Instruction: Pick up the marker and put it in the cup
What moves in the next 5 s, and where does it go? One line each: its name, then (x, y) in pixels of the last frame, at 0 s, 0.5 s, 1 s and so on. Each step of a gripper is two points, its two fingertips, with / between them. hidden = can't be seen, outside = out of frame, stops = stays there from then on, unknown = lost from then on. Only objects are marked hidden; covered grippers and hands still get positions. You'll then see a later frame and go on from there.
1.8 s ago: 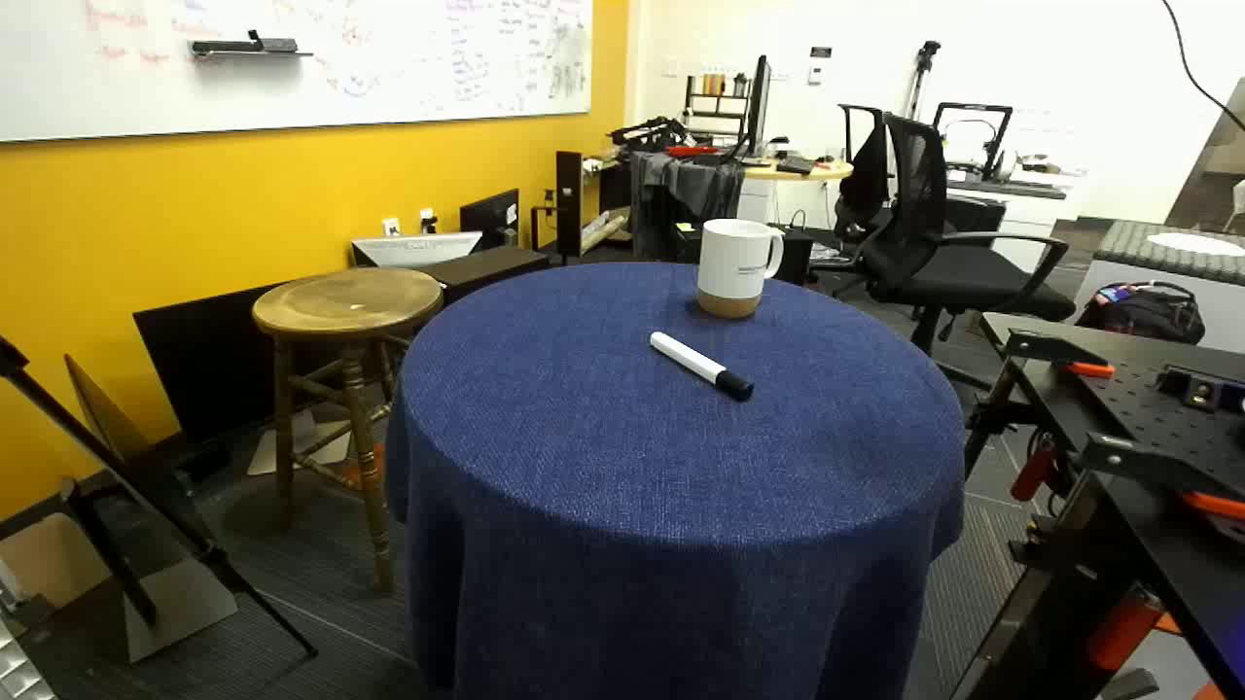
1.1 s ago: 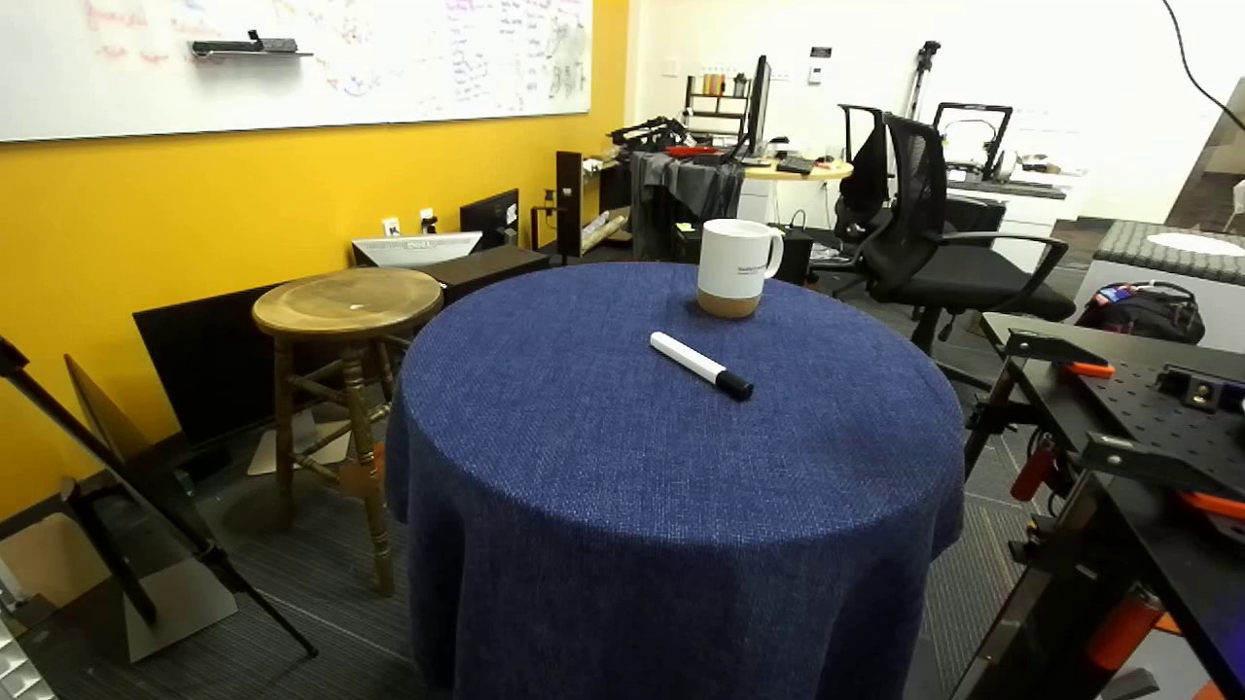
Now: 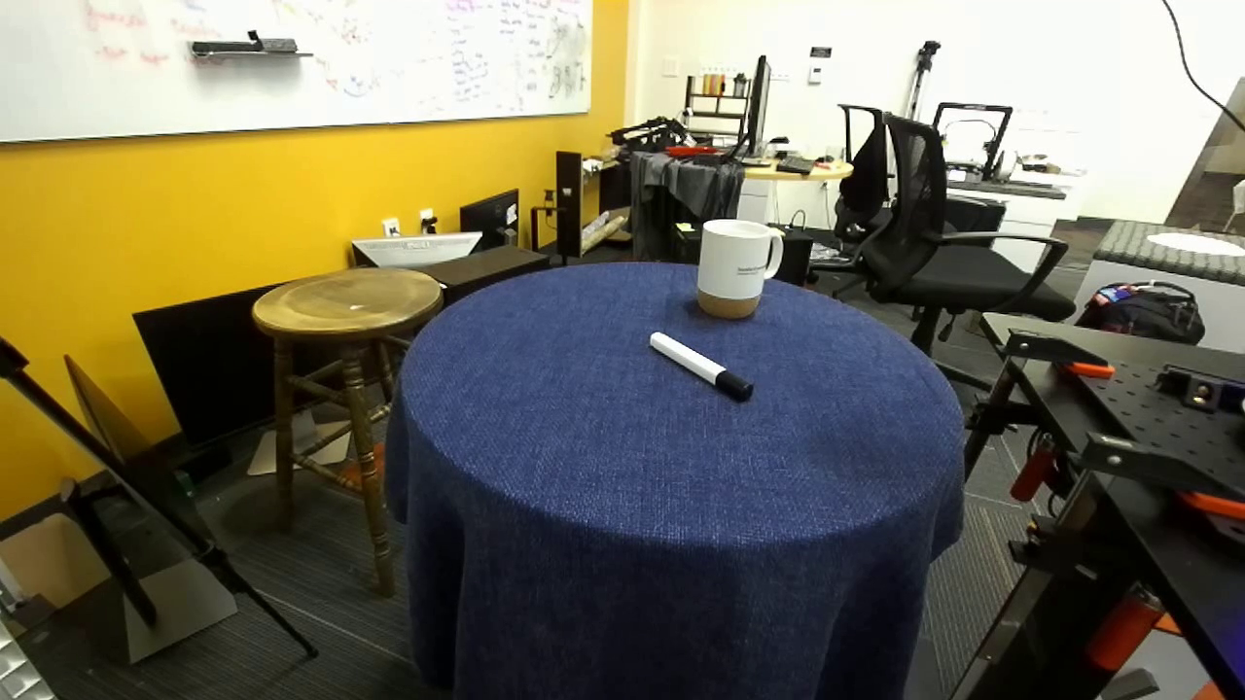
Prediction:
gripper: outside outside outside (788, 40)/(758, 42) (783, 62)/(756, 68) (776, 91)/(749, 100) (754, 167)/(723, 179) (743, 222)/(699, 233) (738, 274)/(689, 291) (722, 311)/(668, 329) (714, 330)/(658, 348)

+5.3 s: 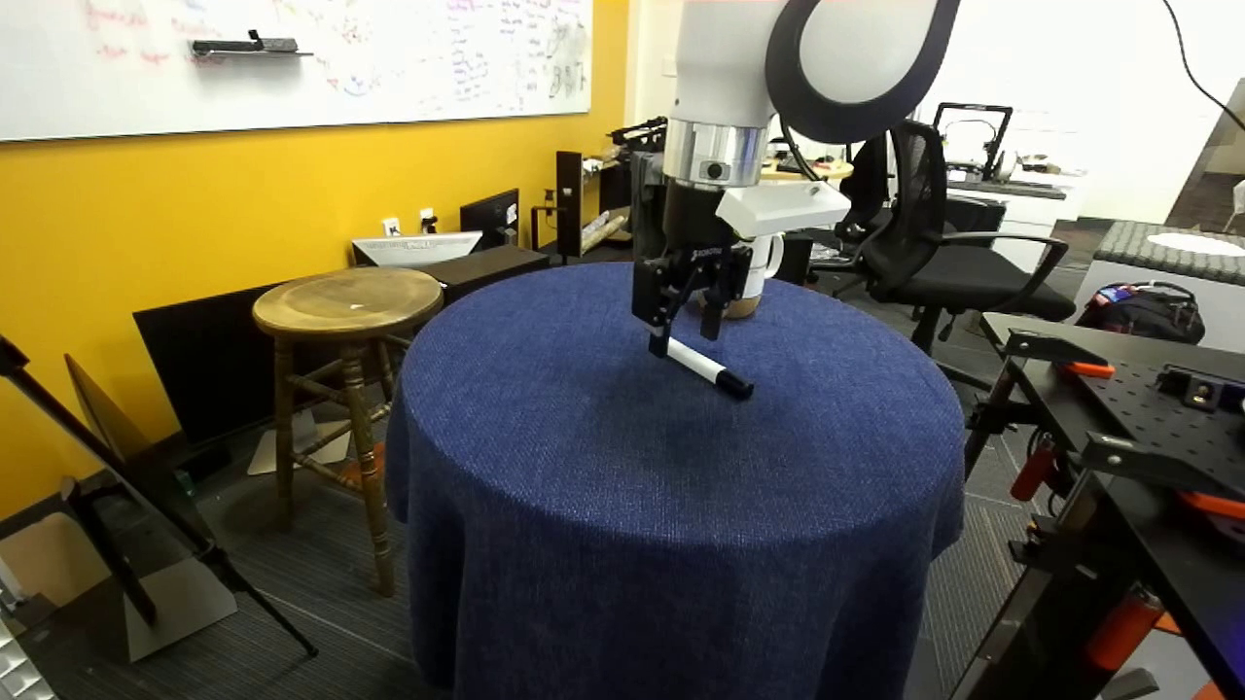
white marker with black cap: (700, 366) (700, 366) (700, 366) (699, 366) (698, 366) (695, 342) (691, 277) (696, 227) (711, 187) (730, 156) (762, 156)
gripper: (707, 337)/(659, 354) (696, 345)/(661, 358) (697, 348)/(662, 360) (698, 354)/(670, 364) (693, 359)/(681, 363) (690, 337)/(679, 342) (687, 268)/(675, 273) (676, 206)/(663, 210) (682, 161)/(668, 165) (727, 134)/(713, 137) (761, 137)/(747, 140)

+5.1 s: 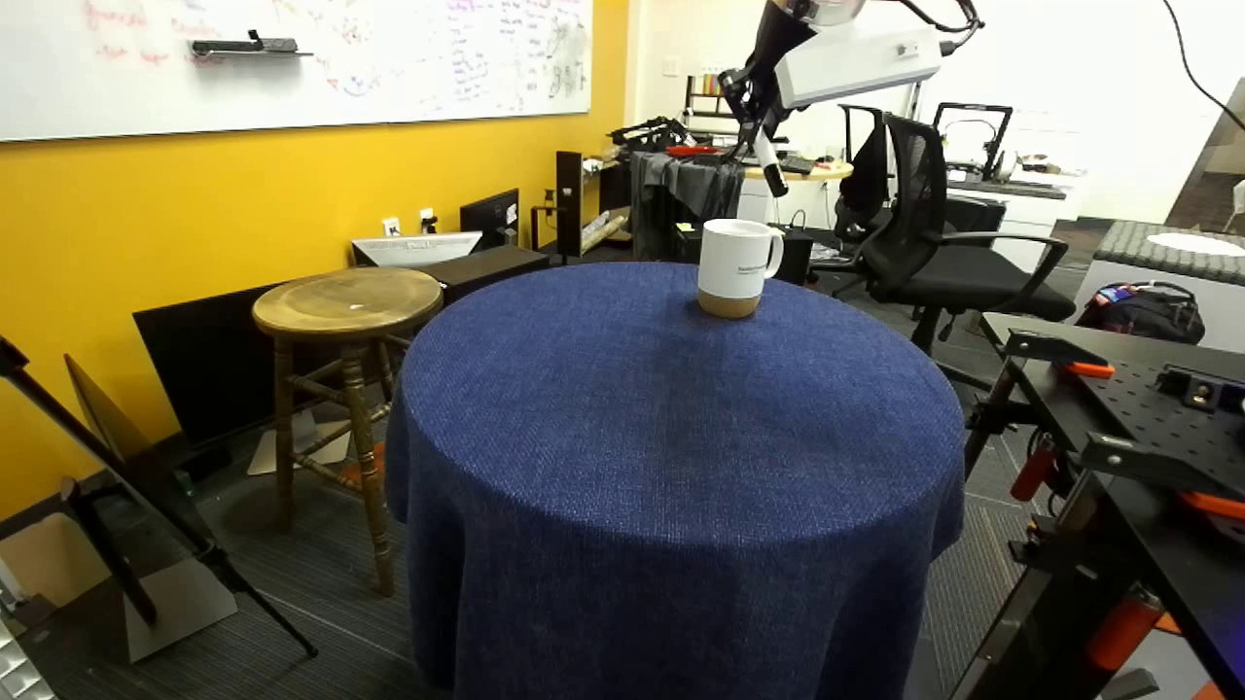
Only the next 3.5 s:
white marker with black cap: (766, 156) (760, 166) (749, 185) (738, 205) (727, 226) stops
gripper: (763, 137)/(748, 140) (761, 145)/(747, 148) (745, 160)/(731, 162) (726, 175)/(712, 177) (736, 190)/(694, 199) (749, 184)/(685, 198) (742, 167)/(676, 174) (735, 134)/(666, 133)

